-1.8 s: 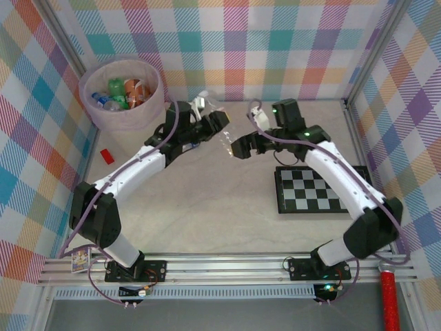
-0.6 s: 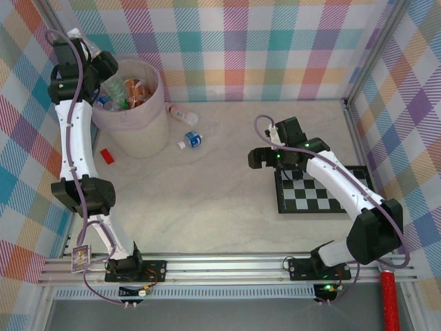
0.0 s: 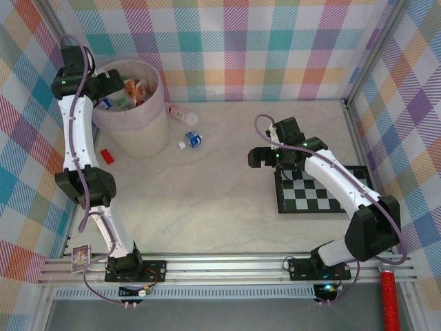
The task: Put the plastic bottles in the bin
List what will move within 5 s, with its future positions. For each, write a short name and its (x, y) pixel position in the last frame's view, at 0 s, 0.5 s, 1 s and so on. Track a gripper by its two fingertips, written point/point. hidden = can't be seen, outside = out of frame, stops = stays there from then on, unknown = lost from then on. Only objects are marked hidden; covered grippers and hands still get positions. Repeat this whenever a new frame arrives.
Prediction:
plastic bottle with blue label: (196, 138) (196, 138) (196, 138) (196, 138) (197, 139) (199, 139) (200, 108) (141, 67) (145, 83) stops
robot's left gripper: (90, 93)/(115, 82) (87, 77)/(117, 68) (174, 100)/(200, 108) (188, 128)/(208, 137) (192, 132)/(210, 141) (195, 133)/(206, 139) (196, 106)/(209, 109) (134, 69)/(145, 61) (128, 80)/(148, 68) (123, 69)/(141, 61) (143, 74)/(156, 70)
robot's right gripper: (252, 161)/(275, 161) (251, 159)/(274, 159) (255, 162)/(278, 163) (265, 177)/(288, 178) (265, 178)/(288, 179) (265, 178)/(288, 179) (264, 177)/(287, 177) stops

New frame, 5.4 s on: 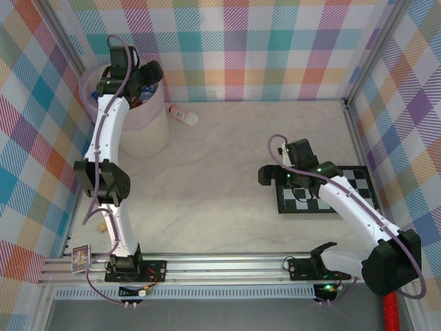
white plastic bottle with red cap: (182, 114) (182, 114) (182, 114) (182, 114) (181, 112) (180, 110) (181, 108) (180, 101) (130, 88) (86, 102) (88, 101)
robot's left gripper: (138, 78)/(156, 70) (163, 67)/(187, 64) (191, 109)/(214, 109) (187, 112)/(208, 112) (179, 118)/(199, 115) (183, 119)/(195, 117) (182, 124)/(192, 122) (196, 119)/(207, 118) (131, 109)/(145, 105) (91, 120)/(101, 111) (92, 110)/(98, 100)
robot's right gripper: (262, 177)/(285, 177) (261, 176)/(284, 177) (263, 176)/(286, 176) (264, 181)/(287, 181) (265, 185)/(289, 186) (265, 186)/(289, 186) (263, 184)/(286, 185) (261, 183)/(284, 184) (255, 176)/(277, 177) (250, 175)/(271, 176) (249, 177)/(270, 178)

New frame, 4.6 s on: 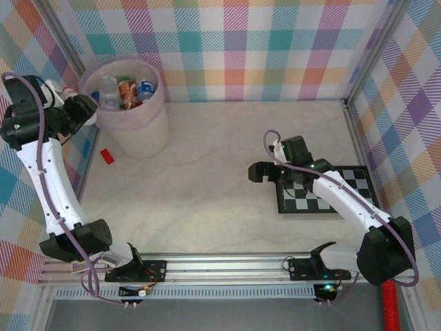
clear plastic bottle with white cap: (109, 92) (110, 92) (112, 93) (113, 93) (113, 94) (117, 88) (121, 74) (120, 72) (121, 72) hidden hidden
plastic bottle with blue label: (145, 86) (145, 86) (146, 86) (146, 86) (146, 86) (149, 83) (153, 76) stops
white plastic bottle with red cap: (81, 106) (90, 100) (94, 100) (94, 99) (93, 99) (99, 96) (110, 89) (111, 88) (111, 88) (118, 89) (119, 90)
white bin with pink liner: (127, 105) (127, 105) (127, 105) (127, 105) (127, 105) (129, 103) (133, 98) stops
robot's left gripper: (85, 117)/(94, 107) (93, 109)/(99, 99) (101, 107)/(105, 97) (101, 110)/(105, 96) (83, 116)/(96, 99) (86, 107)/(95, 98) (112, 104)/(120, 97) (106, 96)/(119, 86) (102, 71)/(116, 59) (118, 78)/(133, 72) (115, 75)/(135, 68)
robot's right gripper: (250, 175)/(271, 176) (249, 177)/(269, 178) (247, 177)/(266, 179) (245, 177)/(265, 179) stops

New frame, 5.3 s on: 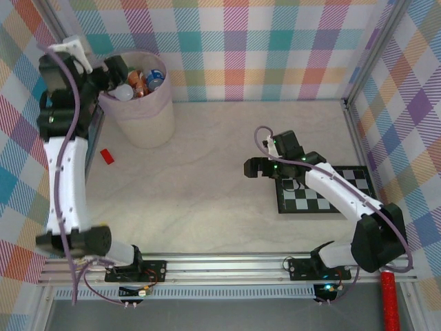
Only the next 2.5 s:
robot's left gripper: (92, 70)/(119, 61) (112, 162)/(137, 151) (125, 168)/(148, 162) (132, 166)/(154, 161) (140, 164)/(163, 162) (140, 164)/(163, 162)
robot's right gripper: (247, 170)/(268, 170) (284, 166)/(309, 166) (297, 174)/(322, 175) (295, 161)/(319, 161) (292, 160)/(315, 160) (291, 159)/(314, 159)

